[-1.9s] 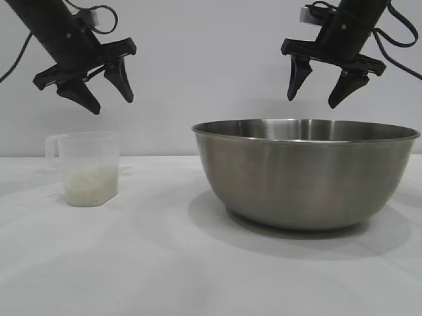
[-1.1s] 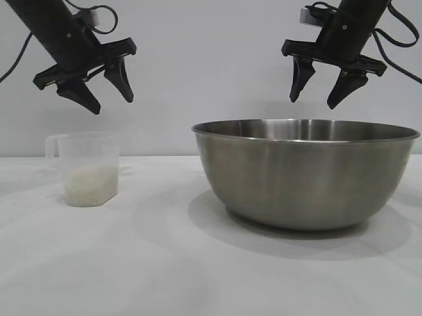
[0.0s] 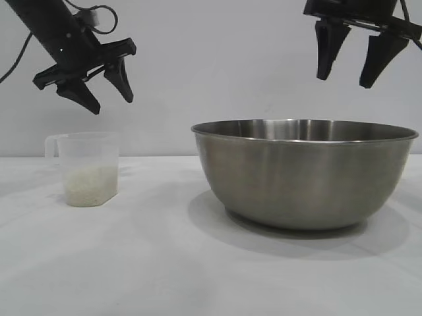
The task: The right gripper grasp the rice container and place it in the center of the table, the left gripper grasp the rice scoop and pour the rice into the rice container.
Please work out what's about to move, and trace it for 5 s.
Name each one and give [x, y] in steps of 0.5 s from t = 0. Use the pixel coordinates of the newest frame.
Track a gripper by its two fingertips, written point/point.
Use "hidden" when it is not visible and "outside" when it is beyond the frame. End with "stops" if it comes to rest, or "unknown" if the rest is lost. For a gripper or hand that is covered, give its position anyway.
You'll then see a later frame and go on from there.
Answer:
stainless steel bowl: [305, 173] [304, 173] [303, 173] [279, 167] [240, 157] [231, 168] [227, 170] stops
right gripper: [322, 79]/[365, 87] [343, 110]/[376, 116] [365, 141]/[387, 145] [354, 150]/[370, 154] [320, 144]/[333, 148] [305, 150]/[323, 157] [268, 122]/[315, 135] [306, 68]/[353, 73] outside outside outside

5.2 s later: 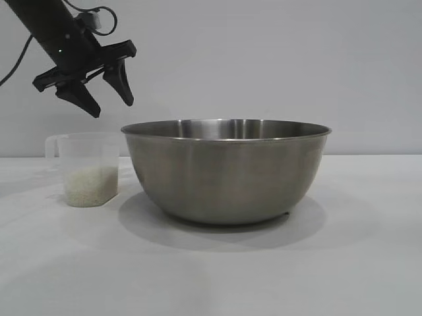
left gripper: [97, 116]/[130, 105] [96, 116]/[129, 105] [96, 116]/[129, 106] [76, 98]/[110, 90] [37, 58]/[74, 52] [8, 42]/[47, 34] [0, 9]/[38, 1] outside outside outside [65, 32]/[94, 33]

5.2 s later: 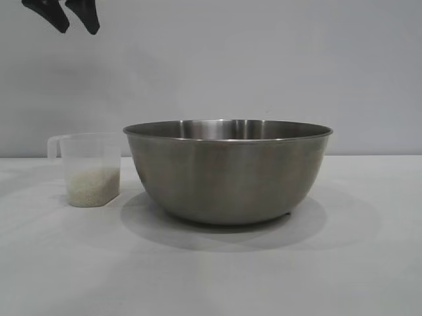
left gripper: [65, 32]/[94, 33] [61, 64]/[92, 66] [42, 48]/[78, 49] outside outside outside [26, 153]/[27, 130] [56, 159]/[42, 158] [55, 159]/[42, 165] [62, 158]/[49, 163] [71, 157]/[58, 162]

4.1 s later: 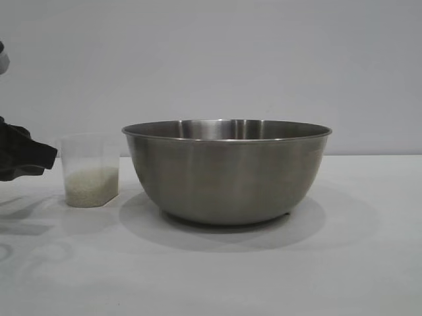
clear plastic measuring cup: [87, 169] [89, 169] [90, 169] [93, 164] [100, 138] [106, 112] [137, 85] [173, 56] [190, 47] [194, 45] [198, 45]
left gripper: [54, 159]/[42, 165] [63, 157]/[50, 163] [73, 156]/[59, 161] [83, 151]/[69, 154] [94, 126]/[83, 124] [105, 102]/[97, 94] [143, 63]/[137, 55] [188, 20]/[183, 13] [212, 10]/[210, 2] [220, 10]/[219, 1] [227, 12]/[230, 2]

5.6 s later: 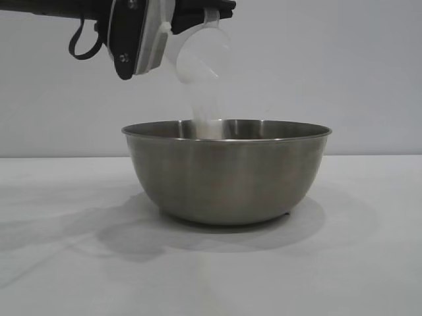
clear plastic measuring cup: [199, 49] [201, 52] [204, 53] [199, 45] [137, 19] [74, 54] [61, 109] [63, 153] [69, 165] [73, 167] [73, 167]
left gripper: [231, 14]/[234, 5] [236, 18]/[240, 8] [240, 20]/[244, 10] [223, 13]/[224, 5] [144, 6]/[137, 4] [87, 38]/[79, 32] [69, 86]/[63, 81] [71, 133]/[64, 128] [66, 144]/[58, 143] [44, 167]/[30, 180] outside

